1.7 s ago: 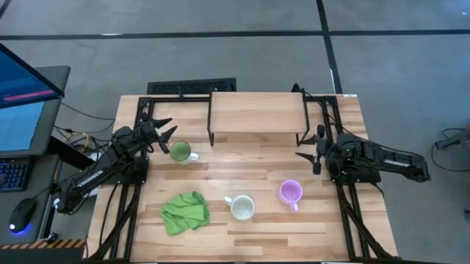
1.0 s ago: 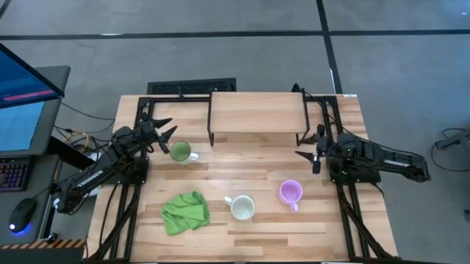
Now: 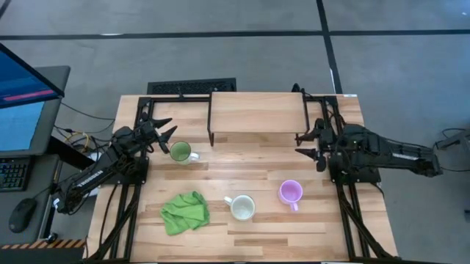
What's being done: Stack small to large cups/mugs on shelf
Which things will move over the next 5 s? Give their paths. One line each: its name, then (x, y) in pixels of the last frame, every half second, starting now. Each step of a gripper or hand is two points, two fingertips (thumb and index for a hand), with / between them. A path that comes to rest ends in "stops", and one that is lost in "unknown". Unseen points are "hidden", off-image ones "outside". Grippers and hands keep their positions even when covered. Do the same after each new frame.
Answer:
robot's right gripper: (294, 149)/(294, 139) (280, 154)/(278, 143) (260, 172)/(257, 160) (245, 186)/(242, 174) (243, 193)/(240, 181) (250, 180)/(246, 168) (248, 185)/(245, 174) (248, 188)/(245, 176) (246, 187)/(246, 176) (253, 194)/(259, 188) (255, 202)/(265, 200)

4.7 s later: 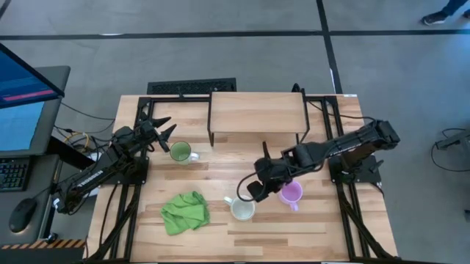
robot's right gripper: (254, 198)/(262, 194) (255, 201)/(264, 199) (249, 205)/(259, 203) (246, 211)/(255, 209) (251, 210)/(261, 208) (251, 210)/(260, 207) (249, 207)/(258, 202) (248, 205)/(256, 200) (247, 204)/(255, 199) (251, 204)/(259, 202) (253, 204)/(256, 203)

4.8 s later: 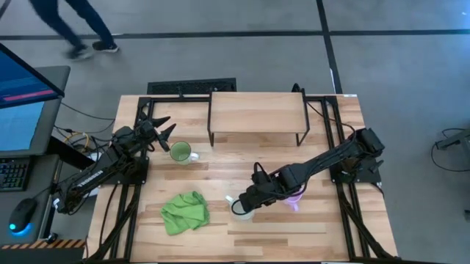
pale green mug with white interior: (242, 207) (243, 203) (244, 199) (245, 196) (252, 183) (260, 170) (268, 157) (281, 138) (288, 120) (289, 113) (289, 115)
robot's right gripper: (252, 204)/(257, 203) (253, 203)/(255, 202) (254, 198)/(254, 198) (252, 187)/(252, 186) (250, 167)/(250, 167) (257, 150)/(256, 150) (271, 145)/(271, 144) (282, 129)/(281, 128) (289, 102)/(289, 102) stops

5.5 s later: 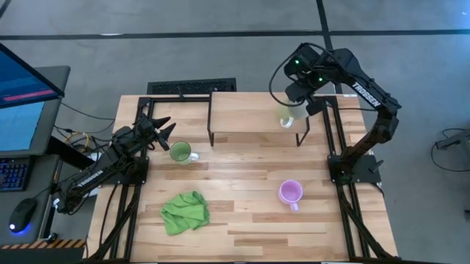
hand on the right: outside outside (345, 263)/(334, 262) (339, 263)/(329, 262) (333, 263)/(323, 261) (325, 263)/(316, 259) (319, 263)/(311, 257) (315, 263)/(308, 257) (312, 263)/(305, 256) (310, 262)/(303, 256) (309, 262)/(300, 254)
robot's right gripper: (292, 97)/(292, 97) (292, 94)/(292, 94) (291, 93)/(291, 93) (290, 95)/(289, 95) (287, 97)/(287, 97) (284, 97)/(284, 96) (283, 96)/(283, 96) (280, 97)/(280, 96) (279, 97)/(279, 97) stops

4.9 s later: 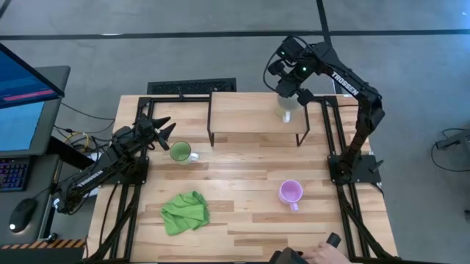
hand on the right: (309, 262)/(301, 255) (307, 260)/(298, 252) (303, 258)/(297, 249) (303, 258)/(297, 249) (304, 260)/(301, 250) (306, 261)/(303, 253) (304, 263)/(297, 256) (305, 263)/(292, 261) (305, 263)/(294, 260) (310, 263)/(297, 260) outside
robot's right gripper: (277, 98)/(276, 98) (275, 100)/(274, 99) (276, 98)/(273, 95) (276, 98)/(273, 95) (276, 98)/(273, 95) (277, 99)/(273, 95) (275, 100)/(269, 93) (272, 104)/(265, 97) (272, 102)/(265, 94) (277, 99)/(269, 89) (280, 86)/(275, 72)

